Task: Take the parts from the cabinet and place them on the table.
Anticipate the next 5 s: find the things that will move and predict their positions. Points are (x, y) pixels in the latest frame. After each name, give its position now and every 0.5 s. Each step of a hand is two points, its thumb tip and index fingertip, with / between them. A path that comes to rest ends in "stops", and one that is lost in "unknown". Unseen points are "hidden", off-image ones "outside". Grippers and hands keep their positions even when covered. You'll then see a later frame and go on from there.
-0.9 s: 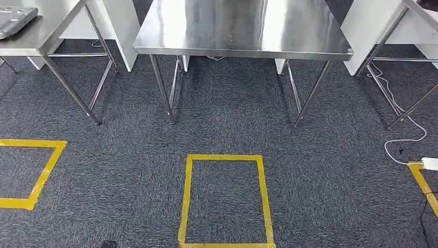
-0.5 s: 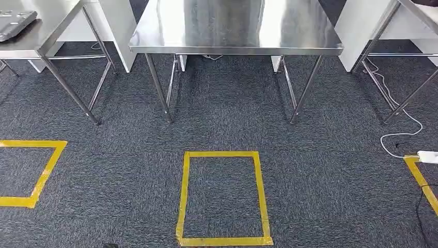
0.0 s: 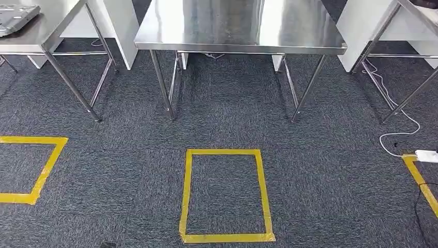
human hand on the left: outside outside outside outside outside outside (369, 80)/(365, 83) (326, 60)/(322, 63) (286, 51)/(282, 54) (247, 44)/(244, 48) (208, 38)/(205, 42)
human hand on the right: outside outside outside outside outside outside outside (414, 131)/(413, 141) (370, 107)/(369, 117) (329, 90)/(329, 99) (288, 73)/(289, 80)

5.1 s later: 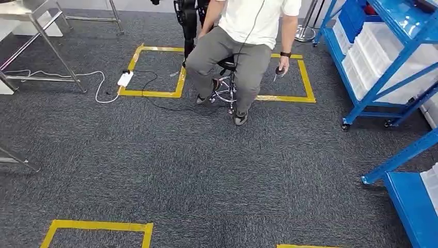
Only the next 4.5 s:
human hand on the left: (200, 36)/(198, 41) (156, 44)/(154, 49) (114, 53)/(113, 59) (73, 64)/(72, 69) (29, 82)/(29, 88) (1, 95)/(2, 101) outside outside outside outside
human hand on the right: (280, 69)/(281, 77) (237, 66)/(240, 73) (199, 67)/(203, 73) (163, 69)/(167, 73) (131, 74)/(136, 77) (95, 89)/(100, 91) (58, 105)/(64, 107) (21, 129)/(26, 131) (0, 144)/(1, 146) outside

